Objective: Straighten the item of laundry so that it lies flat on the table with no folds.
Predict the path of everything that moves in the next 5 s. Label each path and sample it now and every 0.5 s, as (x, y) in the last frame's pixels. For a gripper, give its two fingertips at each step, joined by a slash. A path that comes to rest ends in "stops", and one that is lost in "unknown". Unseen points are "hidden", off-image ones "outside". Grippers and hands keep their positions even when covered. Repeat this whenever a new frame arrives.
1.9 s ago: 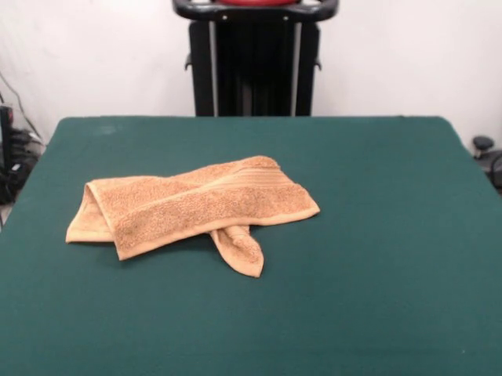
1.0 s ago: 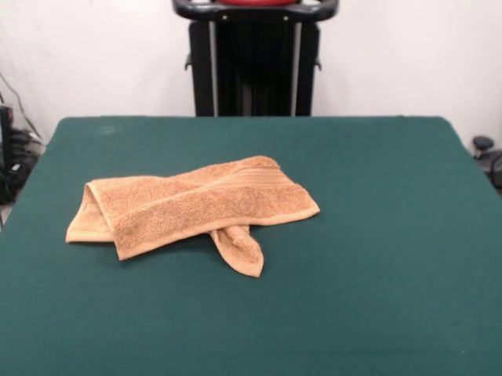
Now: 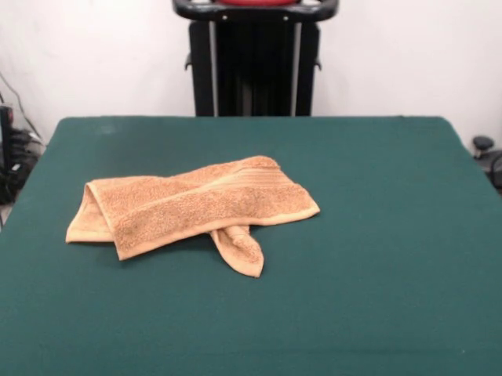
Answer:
gripper: outside outside (52, 80)/(52, 80) (113, 111)/(113, 111) (129, 114)/(129, 114) (122, 102)/(122, 102) (100, 97)/(100, 97) (79, 112)/(79, 112) (96, 140)/(96, 140) (109, 150)/(109, 150) (89, 146)/(89, 146)

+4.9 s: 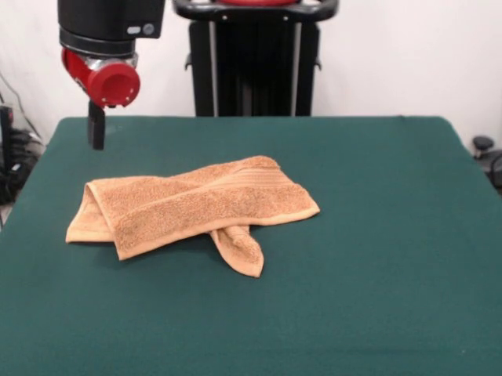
gripper: (95, 146)/(95, 146) (70, 156)/(70, 156) (65, 175)/(55, 157) (62, 182)/(52, 164) (65, 187)/(54, 168) (100, 209)/(86, 189) (129, 226)/(113, 206) (148, 237)/(131, 215) (144, 248)/(127, 226) (145, 258)/(127, 236) (139, 252)/(121, 230)

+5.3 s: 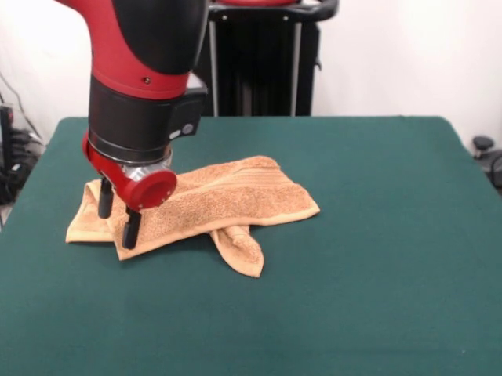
gripper: (123, 244)/(106, 222) (107, 226)/(89, 203) (100, 209)/(82, 186) (112, 200)/(94, 178) (129, 197)/(111, 176) (148, 200)/(128, 178) (157, 218)/(137, 197) (141, 245)/(124, 224) (136, 249)/(120, 229) (131, 248)/(115, 227) (114, 238)/(98, 218)

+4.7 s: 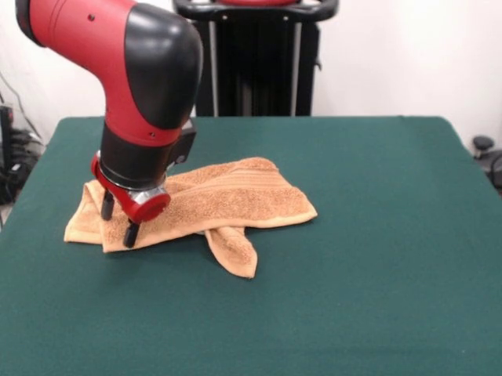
gripper: (123, 243)/(107, 223) (112, 236)/(96, 215) (114, 232)/(98, 211) (121, 234)/(105, 213) (141, 239)/(124, 219) (149, 254)/(132, 233) (157, 271)/(140, 250) (155, 270)/(143, 256) (150, 268)/(150, 268) (149, 268)/(149, 267) (128, 231)/(128, 230)

